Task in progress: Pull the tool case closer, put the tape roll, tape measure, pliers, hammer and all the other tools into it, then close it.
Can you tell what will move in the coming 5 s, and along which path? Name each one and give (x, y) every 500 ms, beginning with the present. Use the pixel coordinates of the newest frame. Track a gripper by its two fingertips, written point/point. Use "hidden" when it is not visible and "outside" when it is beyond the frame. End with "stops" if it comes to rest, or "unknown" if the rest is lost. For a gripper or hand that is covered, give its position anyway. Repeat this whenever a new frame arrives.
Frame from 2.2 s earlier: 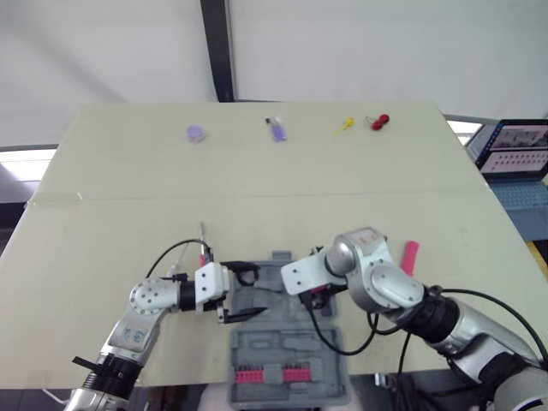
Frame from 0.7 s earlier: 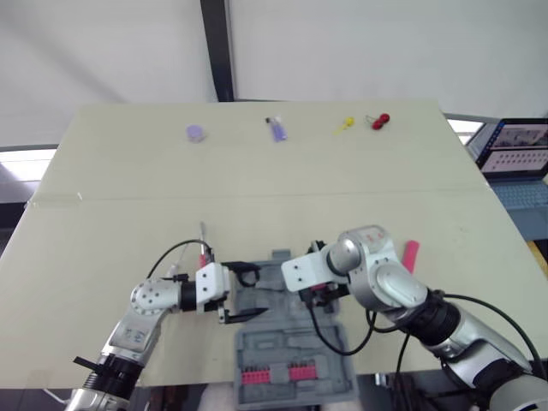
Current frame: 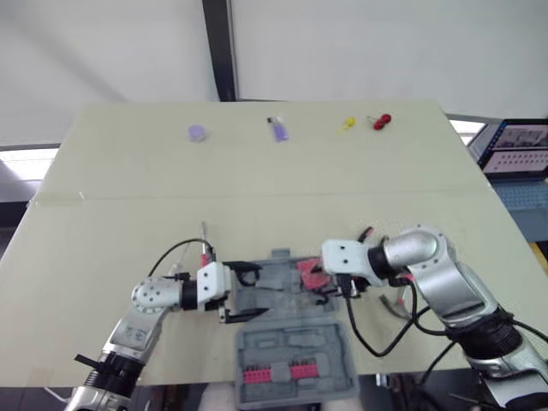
pink and black pliers: (364, 256) (364, 256) (363, 257) (360, 261) (357, 265) (365, 257) stops
left gripper: (263, 267)/(271, 308) (261, 266)/(269, 307) (259, 265)/(267, 306) (258, 265)/(266, 306) (258, 265)/(265, 306) (248, 245)/(257, 285) (130, 239)/(156, 264) (145, 238)/(169, 263) (160, 238)/(183, 263) (175, 237)/(196, 263) (236, 239)/(250, 273)
right gripper: (310, 268)/(314, 289) (305, 260)/(308, 276) (307, 264)/(311, 279) (304, 266)/(306, 280) (300, 268)/(301, 282) (313, 271)/(313, 285) (450, 253)/(430, 271) (449, 248)/(426, 260) (448, 243)/(421, 250) (446, 238)/(417, 240) (408, 253)/(385, 253)

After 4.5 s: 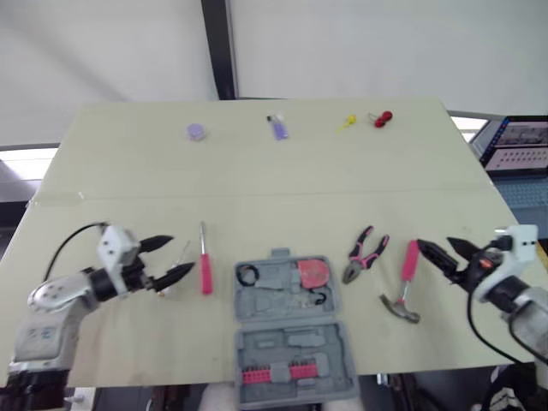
pink and black pliers: (364, 255) (365, 255) (365, 255) (364, 255) (362, 254) (363, 254) (365, 253) (364, 253) (363, 250) (320, 240) (281, 277)
left gripper: (175, 237)/(196, 263) (236, 239)/(250, 273) (298, 241)/(303, 284) (310, 241)/(315, 286) (310, 241)/(315, 285) (311, 241)/(316, 286) (313, 242)/(316, 287) (313, 243)/(316, 289) (311, 244)/(313, 290) (239, 262)/(247, 305) (206, 291)/(222, 334)
right gripper: (446, 238)/(417, 240) (408, 253)/(385, 253) (370, 268)/(352, 266) (360, 271)/(346, 269) (358, 271)/(347, 270) (360, 271)/(350, 271) (363, 272)/(354, 272) (363, 272)/(354, 272) (366, 269)/(357, 269) (338, 245)/(333, 254) (307, 273)/(305, 280)

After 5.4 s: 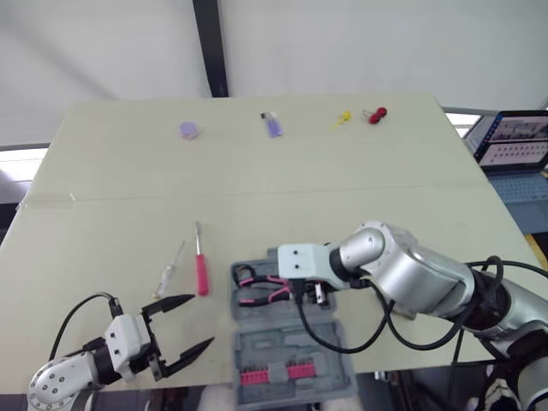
pink and black pliers: (276, 290) (274, 295) (272, 297) (271, 300) (272, 302) (273, 305) stops
left gripper: (196, 295)/(215, 337) (196, 296)/(216, 337) (195, 294)/(217, 335) (195, 291)/(216, 331) (194, 289)/(216, 328) (195, 286)/(215, 325) (197, 283)/(217, 322) (200, 283)/(220, 323) (201, 283)/(221, 322) (206, 278)/(226, 315) (168, 263)/(192, 291)
right gripper: (300, 286)/(300, 294) (297, 290)/(297, 298) (295, 293)/(295, 301) (295, 296)/(295, 304) (295, 299)/(295, 307) (291, 294)/(291, 305) (267, 280)/(268, 284) (255, 295)/(257, 299) (258, 295)/(259, 299) (267, 294)/(268, 298) (333, 280)/(328, 293)

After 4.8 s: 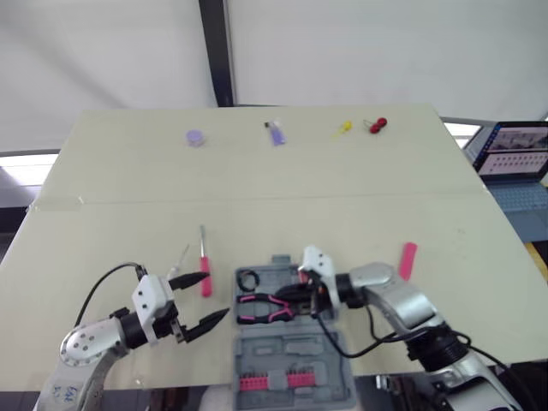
grey tool case: (291, 336) (291, 336) (292, 336) (292, 336) (295, 336) (296, 332) (297, 323) (297, 314) (297, 300) (297, 293) (297, 292)
pink tape measure: (313, 281) (314, 279) (314, 279) (315, 279) (319, 279) (322, 276) (323, 270) (324, 263) (324, 252) (324, 247) (323, 246)
black tape roll: (247, 280) (248, 279) (248, 279) (248, 278) (252, 277) (255, 274) (257, 267) (259, 259) (262, 247) (262, 242) (262, 241)
pink and black pliers: (277, 308) (277, 307) (277, 307) (277, 307) (280, 306) (283, 302) (285, 294) (287, 286) (288, 273) (288, 267) (287, 266)
clear tester screwdriver: (173, 273) (172, 271) (173, 271) (172, 271) (178, 268) (181, 266) stops
left gripper: (211, 274)/(230, 308) (107, 257)/(139, 276) (51, 276)/(89, 287) (139, 296)/(158, 307) (214, 327)/(216, 330) (234, 328)/(236, 331) (242, 315)/(244, 318) (250, 302)/(252, 305) (252, 288)/(254, 290) (253, 282)/(255, 283) (253, 282)/(255, 283)
right gripper: (274, 293)/(276, 297) (416, 271)/(400, 290) (502, 286)/(471, 295) (434, 289)/(417, 298) (361, 320)/(360, 324) (351, 325)/(351, 328) (346, 314)/(345, 317) (341, 304)/(340, 307) (339, 292)/(338, 294) (338, 286)/(337, 288) (337, 284)/(337, 287)

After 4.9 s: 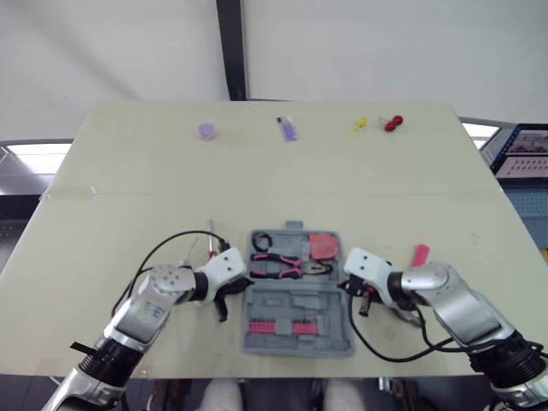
clear tester screwdriver: (182, 265) (182, 265) (182, 265) (183, 265) (176, 269) (173, 271) (174, 270) (175, 269) (176, 268) (171, 263) (167, 258)
left gripper: (253, 282)/(255, 283) (253, 282)/(255, 283) (249, 282)/(251, 284) (234, 281)/(235, 283) (72, 261)/(108, 271) (38, 271)/(79, 271) (82, 267)/(118, 271) (126, 263)/(158, 272) (161, 260)/(188, 272) (163, 256)/(181, 264) (164, 253)/(174, 257)
right gripper: (337, 284)/(337, 287) (337, 284)/(337, 287) (341, 285)/(340, 288) (365, 274)/(364, 277) (510, 261)/(477, 263) (527, 265)/(490, 261) (450, 250)/(424, 263) (373, 234)/(358, 264) (311, 222)/(305, 266) stops

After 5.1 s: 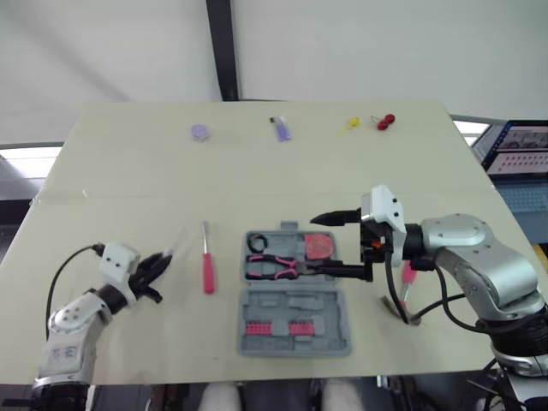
black tape roll: (258, 243) (259, 243) (261, 241) (263, 241) (266, 240) stops
clear tester screwdriver: (166, 257) (226, 233) (291, 276) (293, 282) (294, 288) (295, 294) (297, 290) stops
left gripper: (164, 253)/(172, 255) (220, 233)/(226, 239) (283, 275)/(286, 281) (283, 281)/(287, 287) (284, 286)/(287, 292) (285, 292)/(288, 298) (288, 289)/(290, 294) (289, 286)/(291, 290) (290, 286)/(293, 290) (290, 286)/(293, 290) (291, 280)/(292, 297)
right gripper: (309, 221)/(305, 267) (338, 238)/(333, 284) (372, 253)/(364, 301) stops

